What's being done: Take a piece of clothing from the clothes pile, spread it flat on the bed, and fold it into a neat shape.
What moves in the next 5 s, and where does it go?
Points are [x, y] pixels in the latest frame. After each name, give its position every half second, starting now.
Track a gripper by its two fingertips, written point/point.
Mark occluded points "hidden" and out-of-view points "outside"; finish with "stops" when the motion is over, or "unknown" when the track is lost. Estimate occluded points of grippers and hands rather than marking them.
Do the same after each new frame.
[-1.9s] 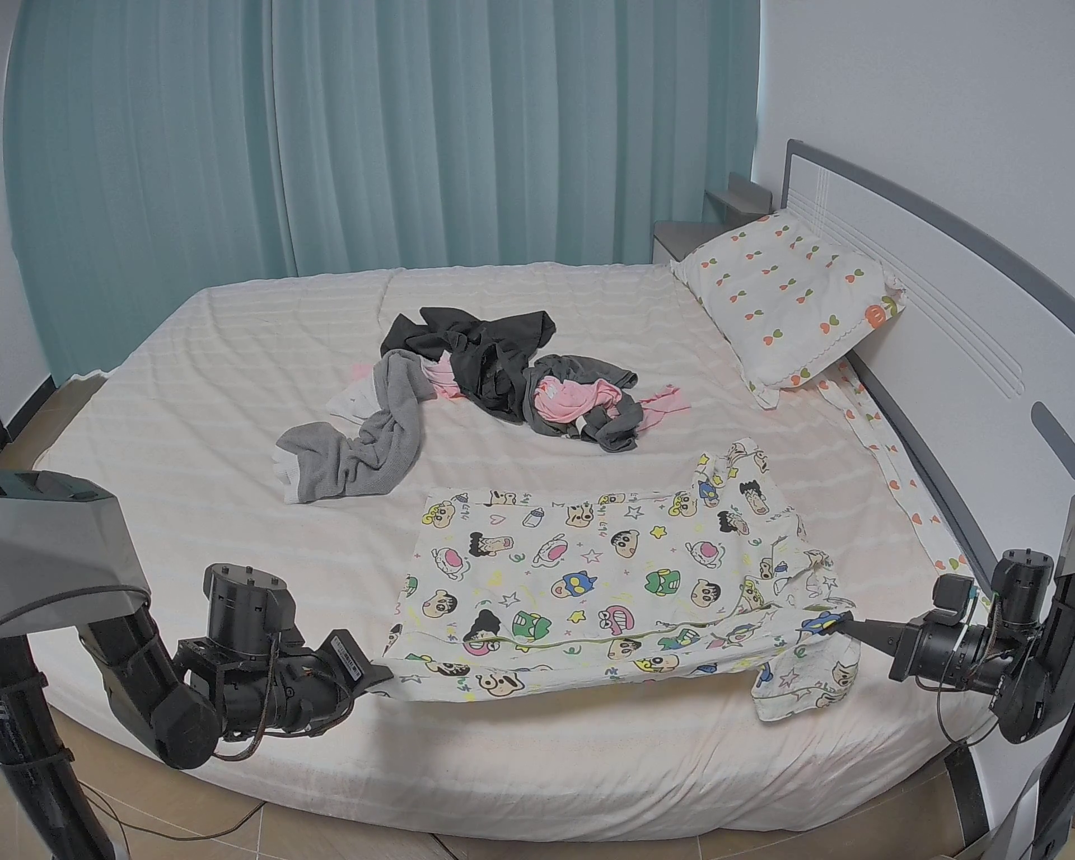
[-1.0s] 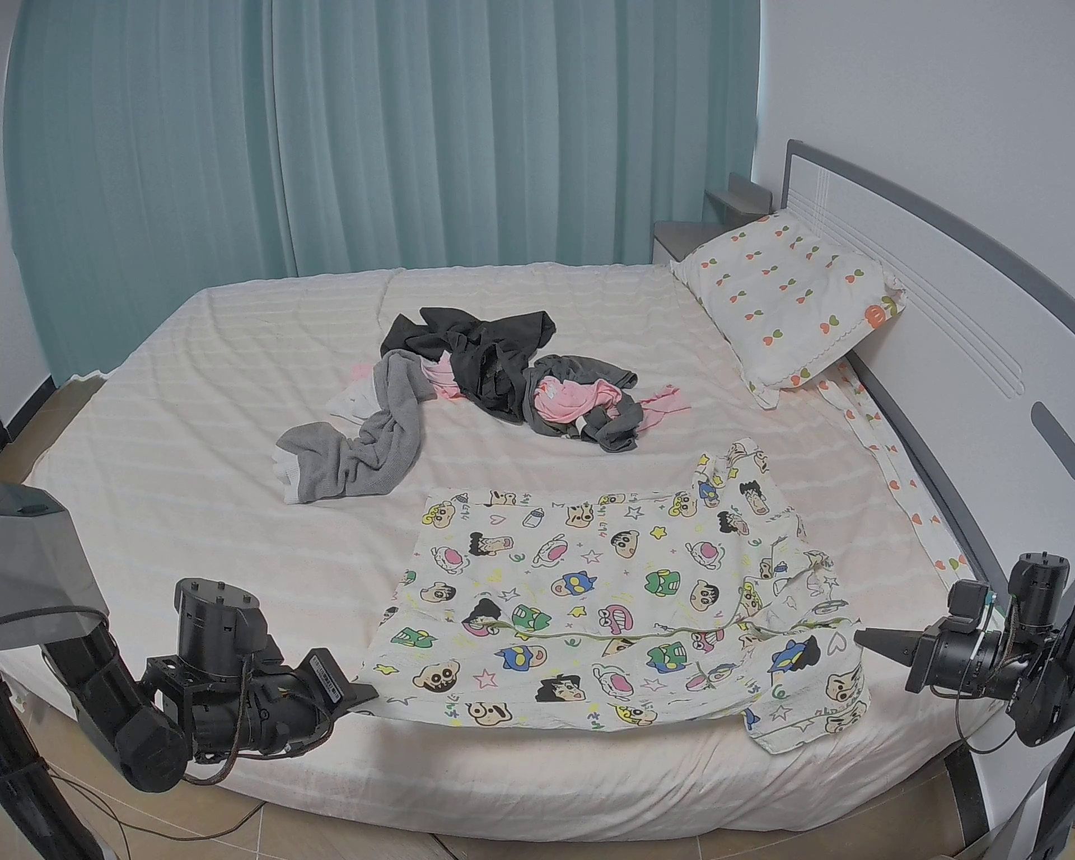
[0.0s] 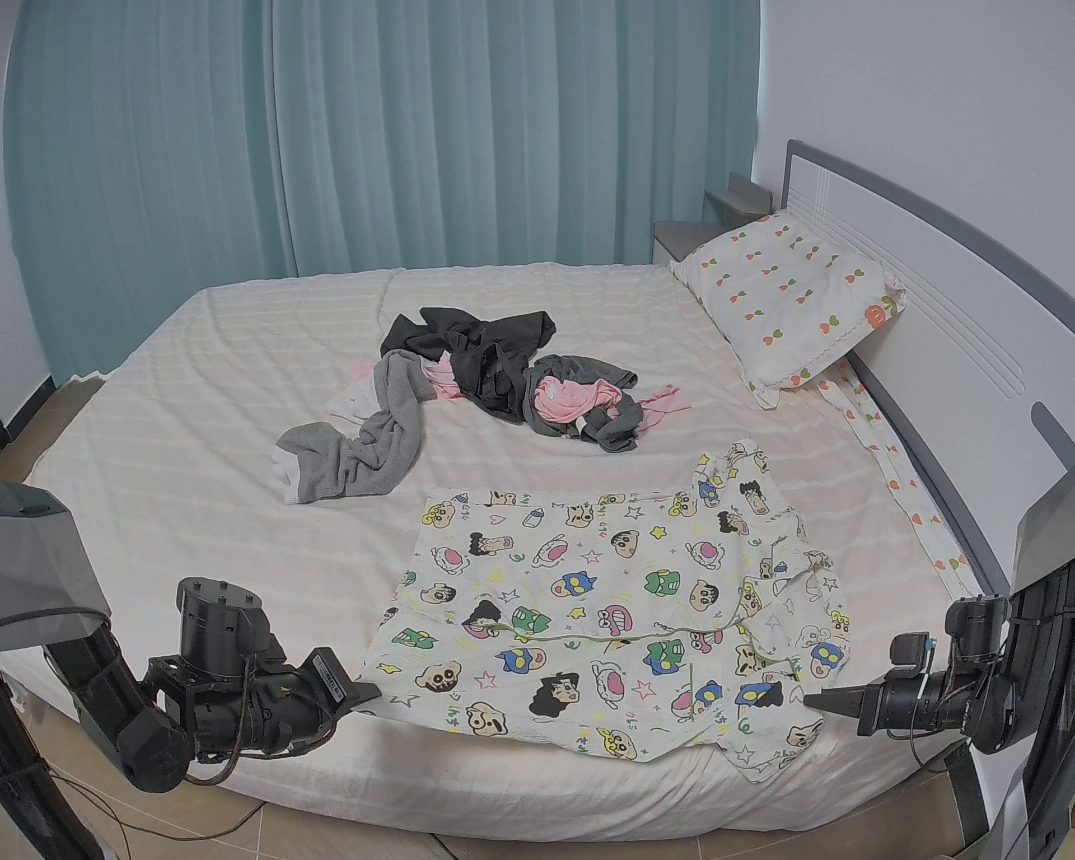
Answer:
white cartoon-print shirt: [621, 615] [621, 615] [623, 612] [626, 605] [630, 591] [635, 585] [633, 585] [627, 583] stops
robot's left gripper: [374, 695]/[377, 693] [374, 696]/[377, 693] [370, 695]/[373, 692] [360, 687]/[363, 685] [371, 693]/[374, 690] [380, 642]/[383, 639] [395, 631]/[398, 628] [403, 616]/[406, 613] [407, 604]/[410, 602] [380, 623]/[438, 581] [349, 617]/[400, 564]
robot's right gripper: [803, 699]/[815, 695] [762, 724]/[796, 707] [775, 707]/[777, 706] [814, 665]/[815, 664] [826, 613]/[827, 613] [824, 608]/[825, 608] [814, 591]/[815, 591] [799, 580]/[800, 580] [791, 575]/[793, 575] [783, 564]/[812, 581] [829, 548]/[860, 571]

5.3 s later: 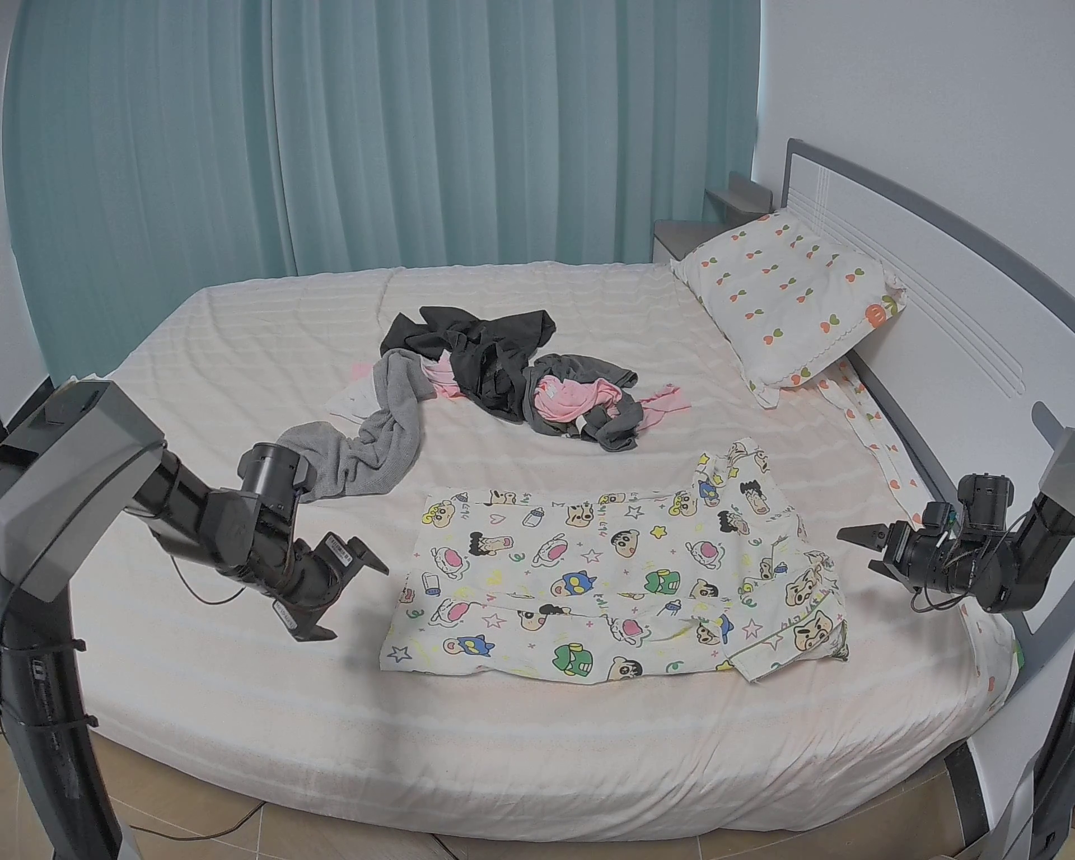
robot's left gripper: [335, 639]/[383, 580] [340, 638]/[366, 565] [343, 675]/[364, 603] [388, 664]/[419, 597] [451, 676]/[497, 626] [447, 683]/[494, 634] stops
robot's right gripper: [838, 534]/[869, 565] [805, 585]/[846, 617] [767, 642]/[816, 668] [752, 628]/[802, 656] [758, 629]/[793, 648] [781, 632]/[784, 633] [771, 578]/[774, 580] [764, 514]/[766, 516] [771, 515]/[774, 517] [771, 586]/[773, 588] [751, 623]/[769, 634]

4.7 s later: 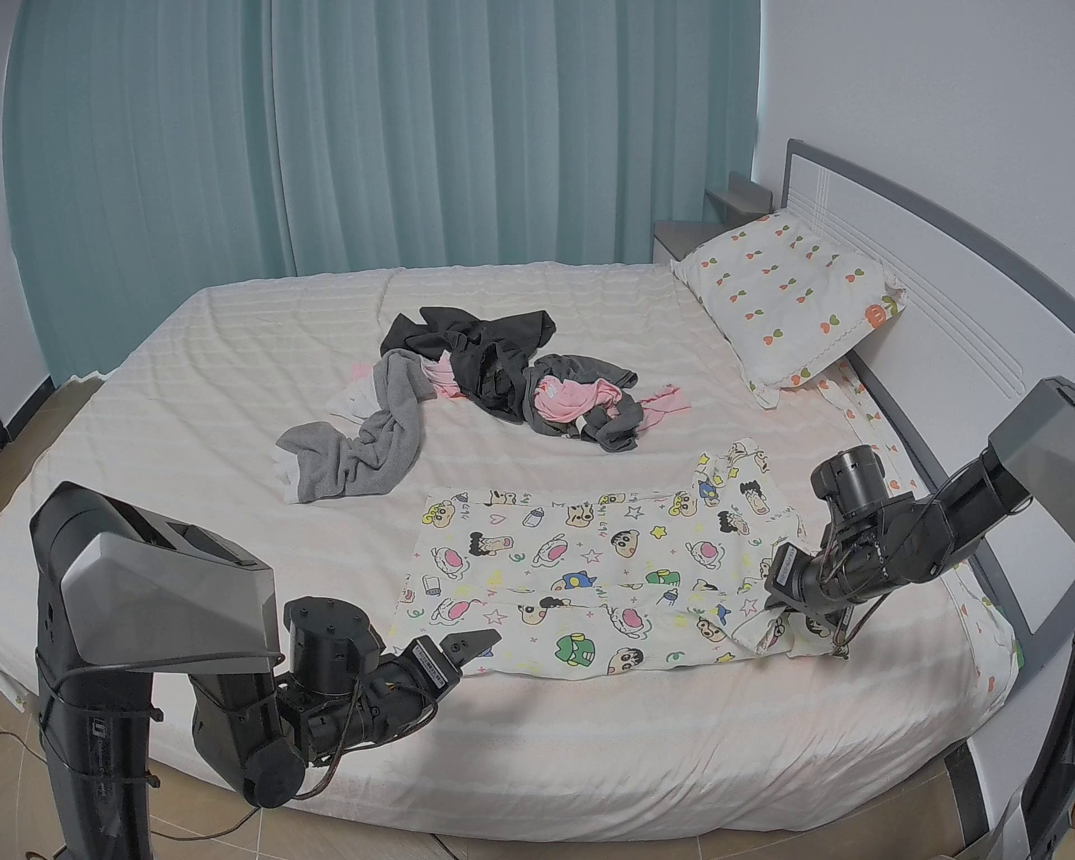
robot's right gripper: [767, 610]/[770, 612] [731, 634]/[791, 667] [741, 586]/[804, 624] [714, 574]/[770, 613] [757, 562]/[802, 606] [752, 531]/[791, 585] [760, 532]/[797, 581] [780, 525]/[816, 573] [731, 504]/[773, 555] [669, 587]/[722, 628] [649, 588]/[703, 627]

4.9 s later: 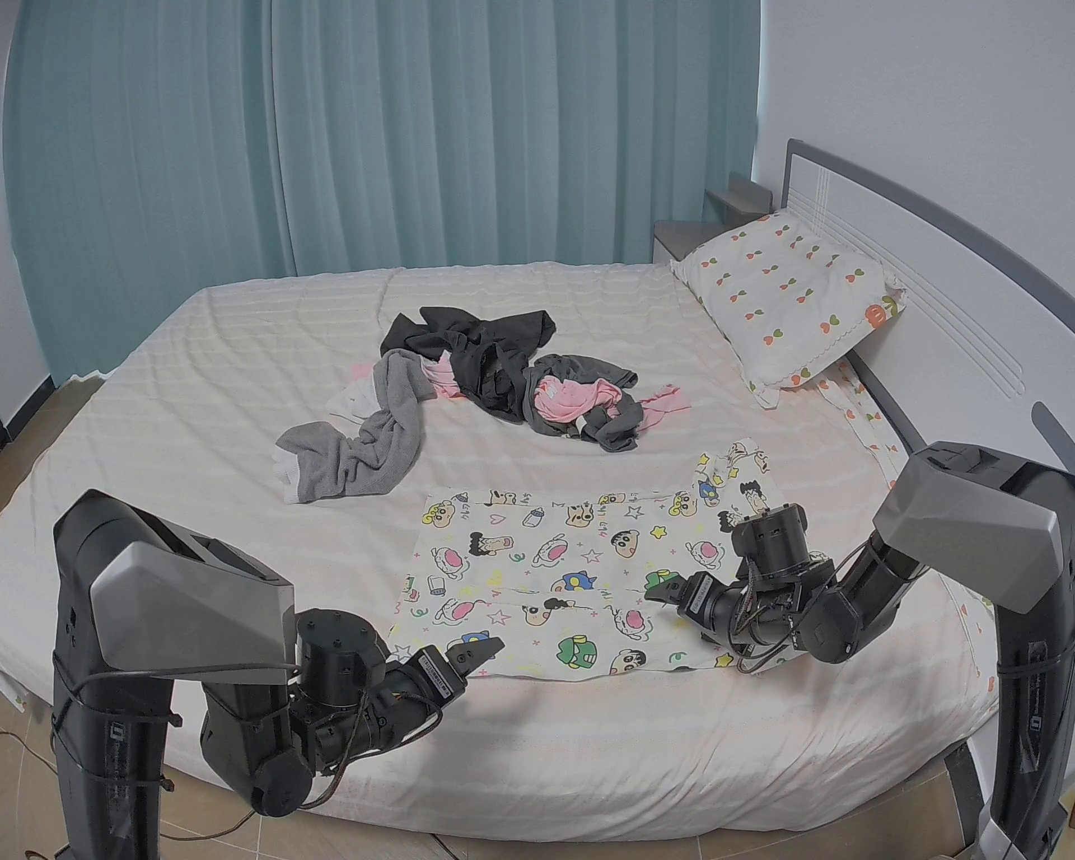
white cartoon-print shirt: [625, 576] [625, 576] [625, 576] [625, 576] [625, 576] [625, 576] [625, 576] [625, 576] [625, 576] [625, 589] [627, 615]
robot's right gripper: [650, 593]/[704, 632] [656, 565]/[710, 603] [652, 533]/[705, 574] [661, 563]/[720, 599] [700, 548]/[761, 576] [736, 567]/[787, 598] [737, 563]/[787, 596] [714, 573]/[768, 603] [705, 576]/[759, 605] [739, 487]/[782, 530] [748, 478]/[789, 521]

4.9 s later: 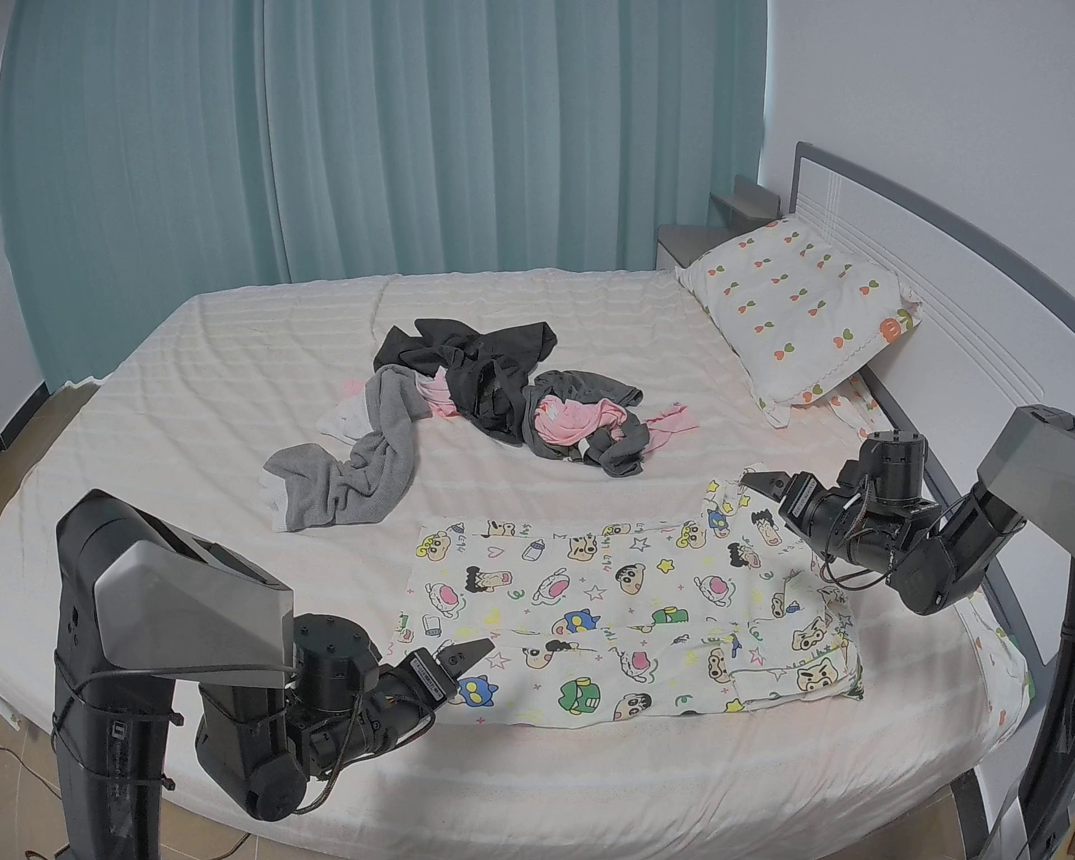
robot's left gripper: [437, 689]/[487, 646] [416, 647]/[472, 625] [390, 656]/[452, 654] [385, 636]/[446, 640] [397, 639]/[457, 642] [426, 645]/[429, 645] [420, 653]/[423, 653] [412, 653]/[415, 653] [408, 663]/[411, 663] [405, 675]/[408, 674] [409, 651]/[412, 650]
robot's right gripper: [745, 480]/[787, 523] [755, 479]/[794, 522] [741, 516]/[783, 555] [729, 543]/[773, 576] [728, 546]/[772, 579] stops

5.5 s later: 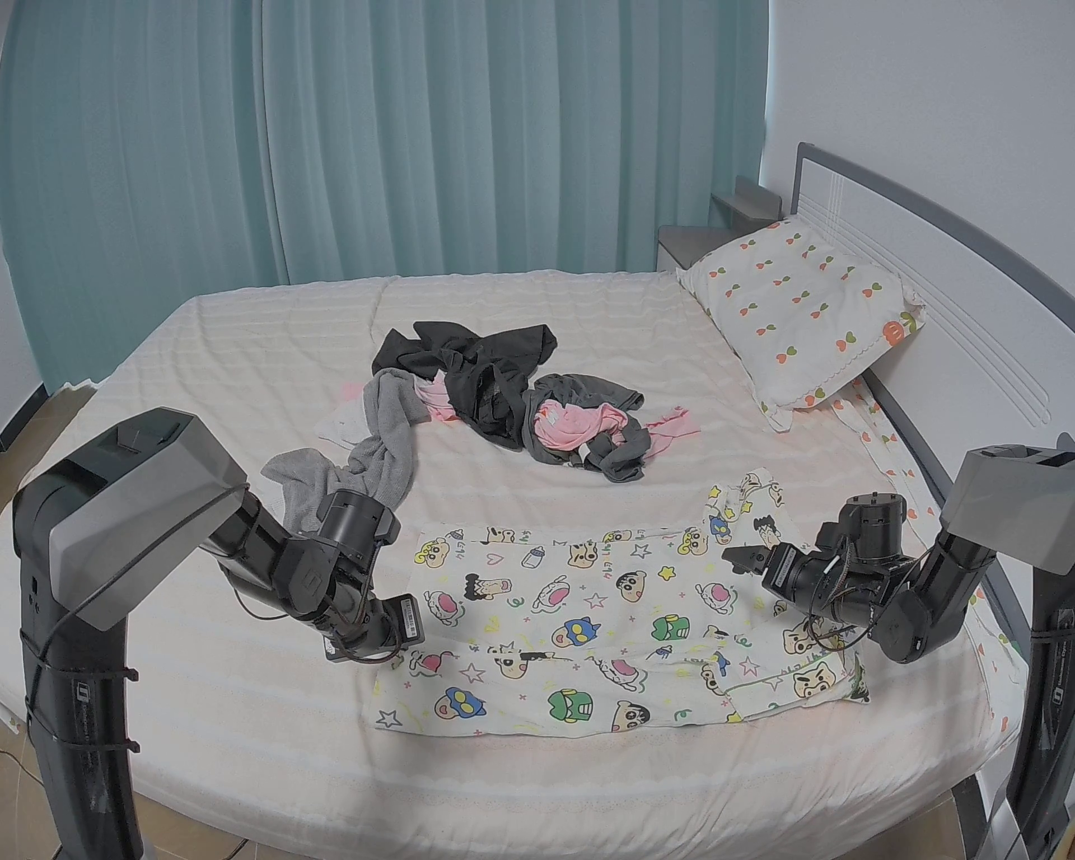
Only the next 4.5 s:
white cartoon-print shirt: [625, 623] [625, 623] [626, 627] [627, 641] [628, 657] stops
robot's left gripper: [401, 646]/[405, 645] [377, 650]/[449, 631] [368, 607]/[431, 564] [370, 568]/[433, 531] [359, 584]/[420, 560] [389, 581]/[446, 559] [422, 581]/[480, 563] [451, 571]/[453, 570] [425, 557]/[427, 556] [416, 563]/[419, 562]
robot's right gripper: [726, 554]/[771, 585] [726, 554]/[771, 585] [726, 554]/[771, 585] [728, 549]/[772, 580] [733, 521]/[778, 553] [753, 533]/[799, 567] [752, 527]/[798, 560] [763, 522]/[814, 546] [784, 529]/[831, 544] [771, 553]/[815, 567]

